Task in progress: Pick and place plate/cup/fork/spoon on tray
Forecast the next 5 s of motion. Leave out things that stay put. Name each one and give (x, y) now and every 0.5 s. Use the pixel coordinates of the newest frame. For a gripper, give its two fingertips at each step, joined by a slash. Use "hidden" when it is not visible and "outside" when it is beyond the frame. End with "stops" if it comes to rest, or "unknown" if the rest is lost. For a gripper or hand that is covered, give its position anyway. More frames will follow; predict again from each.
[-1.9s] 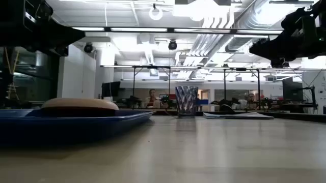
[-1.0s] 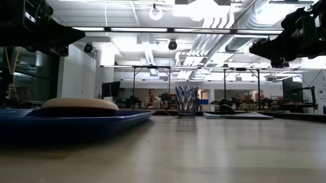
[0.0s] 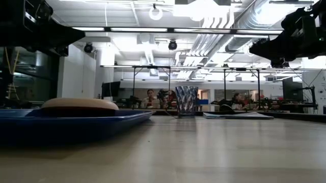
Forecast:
robot's left gripper: (85, 35)/(85, 35) (85, 35)/(85, 35) (85, 35)/(85, 35) (85, 35)/(85, 35) (85, 35)/(85, 35) (85, 35)/(85, 35) (85, 35)/(85, 35) (85, 35)/(85, 35) (85, 25)/(85, 25) (105, 27)/(105, 24) (91, 84)/(90, 89)

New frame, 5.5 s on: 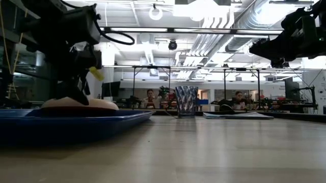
tan round plate: (80, 105) (80, 105) (80, 105) (81, 104) (82, 101) (85, 93) (91, 78) (97, 61) (90, 38) (64, 6) (50, 46)
blue plastic tray: (69, 126) (69, 126) (69, 126) (69, 126) (69, 126) (69, 126) (69, 129) (70, 133) stops
robot's left gripper: (89, 94)/(87, 103) (83, 96)/(79, 107) (83, 94)/(81, 105) (83, 94)/(81, 106) (86, 86)/(85, 96) (92, 70)/(92, 71) (101, 58)/(101, 59) (95, 30)/(95, 30) (107, 6)/(107, 6) outside (69, 48)/(69, 48)

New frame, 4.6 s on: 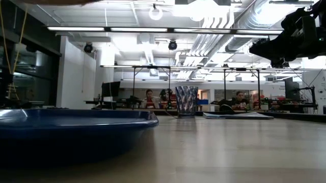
tan round plate: (59, 0) (48, 57) (45, 91) (47, 102) (50, 108) (52, 112) stops
robot's left gripper: (86, 6)/(86, 6) (75, 57)/(75, 57) (78, 82)/(78, 82) (81, 91)/(80, 91) (88, 87)/(85, 85) (135, 38)/(134, 34) (132, 30)/(132, 26) (131, 36)/(131, 32) (132, 33)/(132, 29) (132, 33)/(132, 30) (132, 36)/(132, 32)
robot's right gripper: (249, 52)/(249, 52) (250, 51)/(250, 51) (250, 52)/(249, 52) (250, 52)/(249, 52) (250, 52)/(249, 52) (250, 52)/(250, 52) (250, 52)/(249, 52) (249, 39)/(249, 39) (231, 19)/(231, 19) (188, 65)/(191, 65) (184, 88)/(185, 86)

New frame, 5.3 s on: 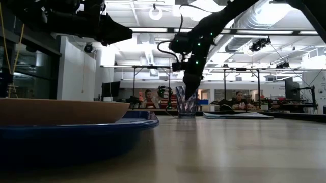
translucent blue textured cup: (186, 102) (168, 89) (150, 77) (136, 69) (139, 82) (141, 93) (138, 93) (133, 95) (130, 98) stops
robot's left gripper: (132, 36)/(132, 32) (130, 37)/(132, 35) (122, 17)/(123, 13) (115, 1)/outside (115, 3)/outside (115, 3)/outside (115, 3)/outside (115, 3)/outside (116, 4)/outside (114, 5)/outside (111, 2)/outside
robot's right gripper: (187, 99)/(188, 96) (185, 98)/(185, 97) (158, 80)/(158, 80) (140, 72)/(140, 72) (144, 86)/(144, 86) (143, 87)/(143, 87) (139, 85)/(138, 85) (136, 84)/(135, 84) (137, 70)/(135, 70) (174, 68)/(172, 70) (158, 93)/(157, 93)

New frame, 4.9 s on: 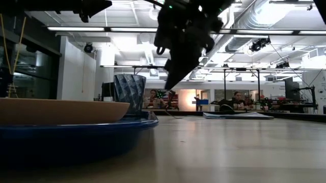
blue plastic tray: (70, 135) (70, 135) (70, 135) (70, 135) (70, 135) (70, 134) (71, 131) (71, 127) stops
translucent blue textured cup: (130, 98) (130, 98) (130, 98) (130, 98) (130, 98) (130, 98) (133, 98) (135, 98) stops
robot's left gripper: (111, 2)/outside (111, 2)/outside (112, 4)/outside (94, 57)/(95, 57) (74, 104)/(74, 104) (68, 114)/(68, 114) (86, 112)/(86, 112) (88, 108)/(88, 108) (95, 97)/(95, 97) (113, 51)/(113, 51) (108, 18)/(108, 18)
robot's right gripper: (165, 89)/(165, 90) (168, 79)/(168, 79) (143, 78)/(143, 78) (183, 113)/(183, 113) (194, 121)/(194, 121) (189, 120)/(189, 120) (186, 119)/(186, 119) (183, 119)/(183, 119) (182, 119)/(182, 119) (211, 125)/(211, 125) (191, 76)/(191, 76)

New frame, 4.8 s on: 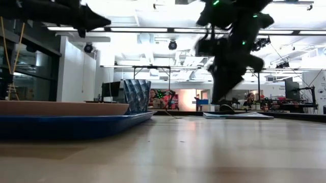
robot's right gripper: (211, 103)/(211, 103) (163, 73)/(163, 73) (105, 86)/(105, 86) (66, 92)/(66, 92) (75, 103)/(75, 103) (85, 105)/(85, 105) (131, 105)/(131, 105) (198, 88)/(198, 88) (195, 102)/(196, 102) (193, 119)/(193, 118) (198, 119)/(198, 119)

